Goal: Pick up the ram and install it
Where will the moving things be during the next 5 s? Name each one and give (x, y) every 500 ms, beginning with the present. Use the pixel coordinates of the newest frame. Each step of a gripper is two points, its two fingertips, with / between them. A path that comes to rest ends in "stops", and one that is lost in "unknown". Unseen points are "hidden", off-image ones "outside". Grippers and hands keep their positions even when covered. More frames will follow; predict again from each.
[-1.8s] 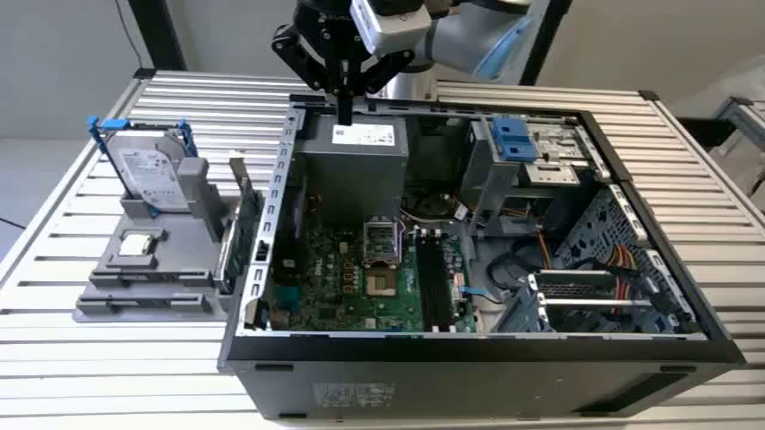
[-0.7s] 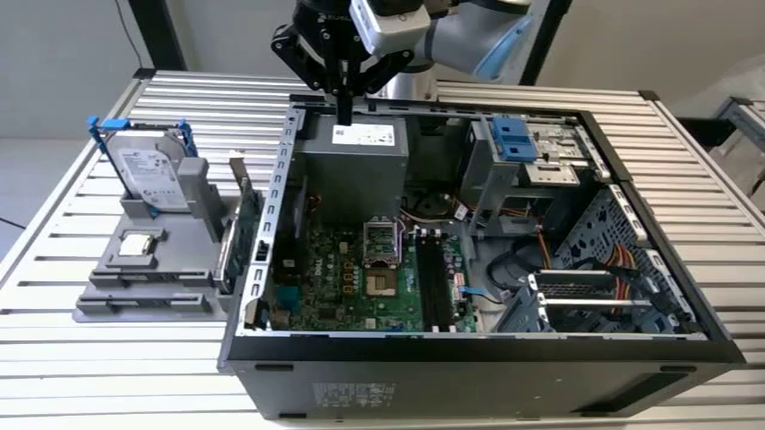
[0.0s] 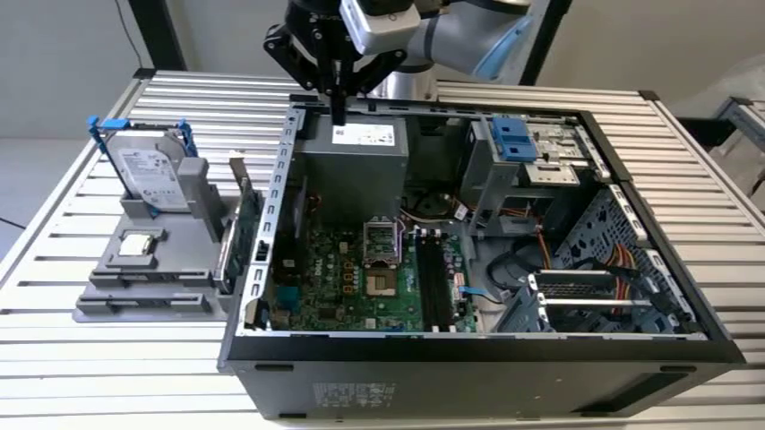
black robot gripper: (336, 124)/(342, 124) (332, 124)/(338, 124) (328, 124)/(334, 124) (323, 124)/(329, 124) (319, 124)/(325, 124) (314, 124)/(320, 124) (310, 124)/(316, 124) (306, 124)/(311, 124) (301, 124)/(307, 124) (297, 124)/(303, 124) (293, 124)/(299, 124)

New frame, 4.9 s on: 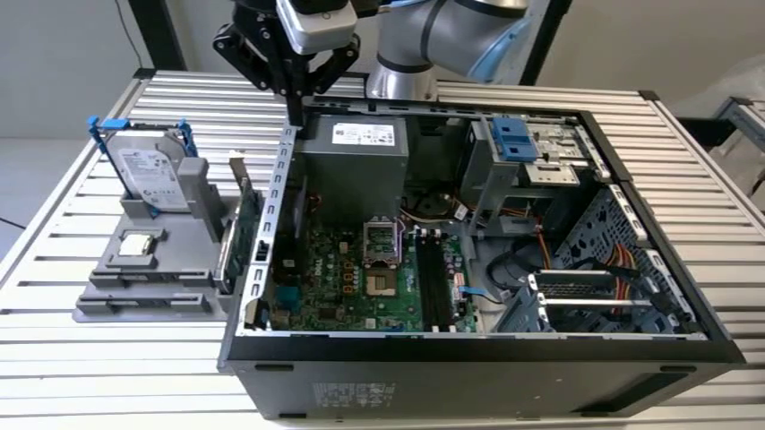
black robot gripper: (294, 124)/(300, 124) (290, 124)/(296, 124) (286, 124)/(292, 124) (282, 124)/(288, 124) (277, 124)/(283, 124) (274, 124)/(280, 124) (271, 124)/(277, 124) (269, 124)/(275, 124) (266, 124)/(272, 124) (262, 124)/(268, 124) (257, 124)/(263, 124)

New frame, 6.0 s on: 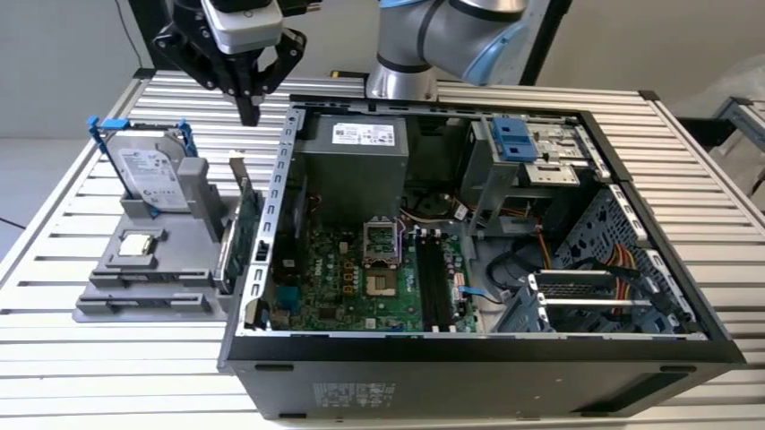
black robot gripper: (247, 124)/(253, 124) (242, 124)/(248, 124) (237, 124)/(243, 124) (232, 124)/(238, 124) (227, 124)/(233, 124) (223, 124)/(229, 124) (218, 125)/(224, 125) (212, 125)/(218, 125) (207, 125)/(213, 125) (202, 125)/(208, 125) (196, 126)/(202, 126)

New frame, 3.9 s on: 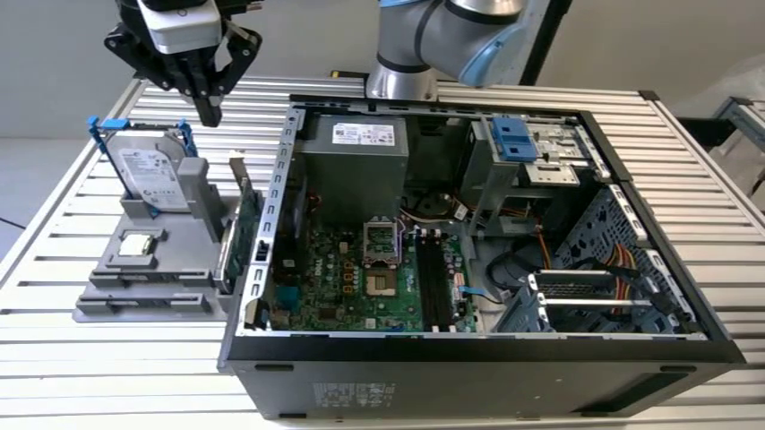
black robot gripper: (208, 125)/(214, 125) (203, 125)/(209, 125) (197, 126)/(203, 126) (192, 126)/(198, 126) (186, 127)/(192, 127) (180, 127)/(186, 127) (175, 127)/(181, 127) (169, 127)/(175, 127) (163, 127)/(169, 127) (158, 127)/(164, 127) (152, 127)/(158, 127)

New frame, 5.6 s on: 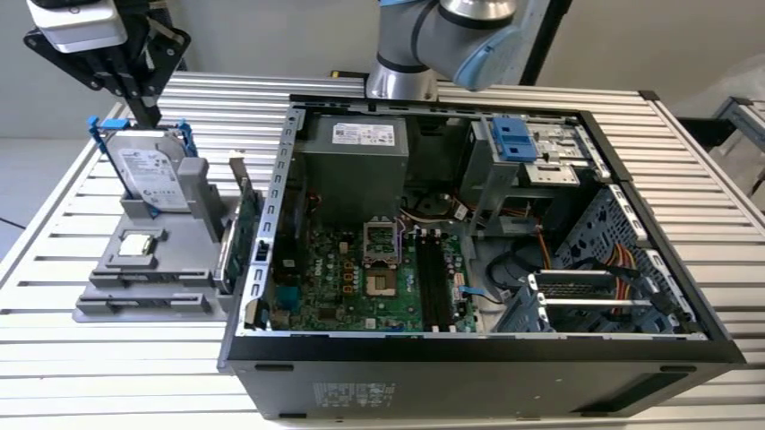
black robot gripper: (146, 127)/(152, 127) (140, 127)/(146, 127) (134, 127)/(140, 127) (128, 127)/(134, 127) (123, 127)/(129, 127) (120, 127)/(126, 127) (117, 127)/(123, 127) (114, 127)/(120, 127) (111, 127)/(117, 127) (110, 128)/(116, 128) (108, 132)/(114, 132)

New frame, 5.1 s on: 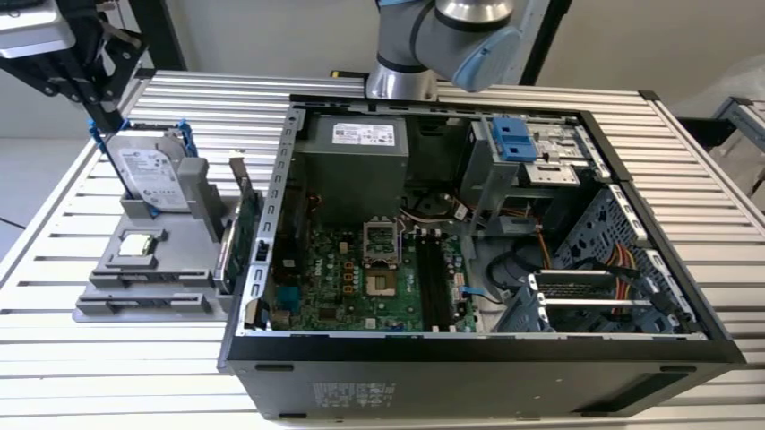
black robot gripper: (108, 133)/(114, 133) (105, 136)/(111, 136) (101, 141)/(107, 141) (98, 146)/(104, 146) (95, 150)/(101, 150) (91, 155)/(98, 155) (87, 161)/(93, 161) (82, 165)/(88, 165) (76, 170)/(82, 170) (71, 176)/(77, 176) (68, 179)/(74, 179)

